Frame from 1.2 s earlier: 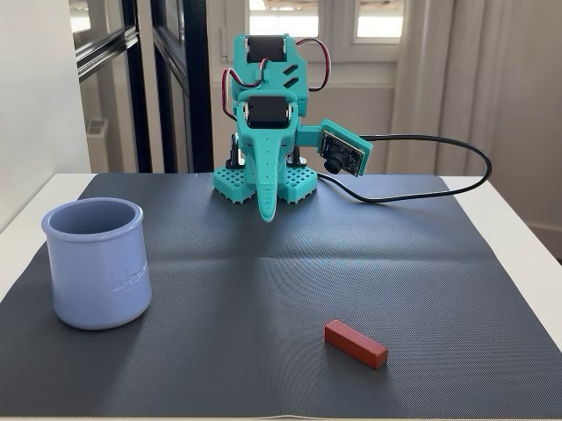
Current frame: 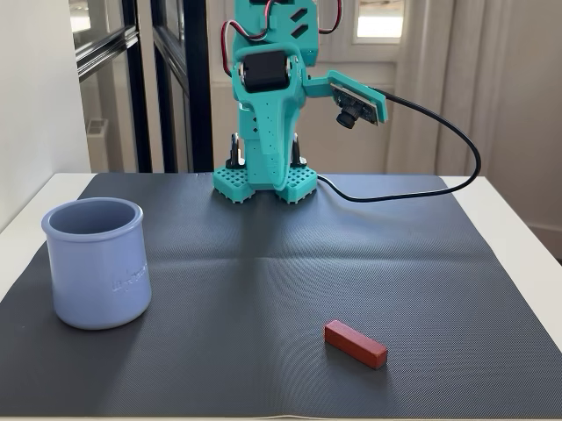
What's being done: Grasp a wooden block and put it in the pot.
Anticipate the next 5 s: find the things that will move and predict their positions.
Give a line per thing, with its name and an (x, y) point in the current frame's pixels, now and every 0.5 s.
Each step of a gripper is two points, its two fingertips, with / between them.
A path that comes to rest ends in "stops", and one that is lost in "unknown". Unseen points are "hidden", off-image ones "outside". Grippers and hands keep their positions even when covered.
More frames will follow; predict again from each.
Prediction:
red wooden block: (356, 344) (356, 344) (356, 344) (356, 344) (358, 344) (358, 343) (364, 342) (371, 325) (293, 259) (158, 169) (94, 174)
gripper: (276, 187)/(276, 187) (332, 230)/(332, 230) (348, 302)/(347, 302) (392, 318)/(374, 322) (388, 341)/(362, 349) (369, 345)/(342, 352) (371, 348)/(351, 355) (374, 349)/(366, 352) (321, 250)/(311, 250) (166, 180)/(155, 177) (98, 184)/(87, 180)

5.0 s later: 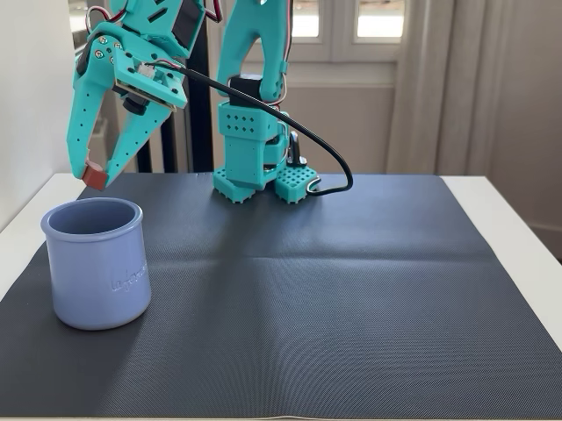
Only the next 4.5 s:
gripper: (98, 184)/(87, 180) (99, 187)/(82, 180) (107, 177)/(106, 176) (191, 129)/(191, 129) (243, 175)/(243, 175) (249, 212)/(249, 212) (251, 217)/(251, 217) stops

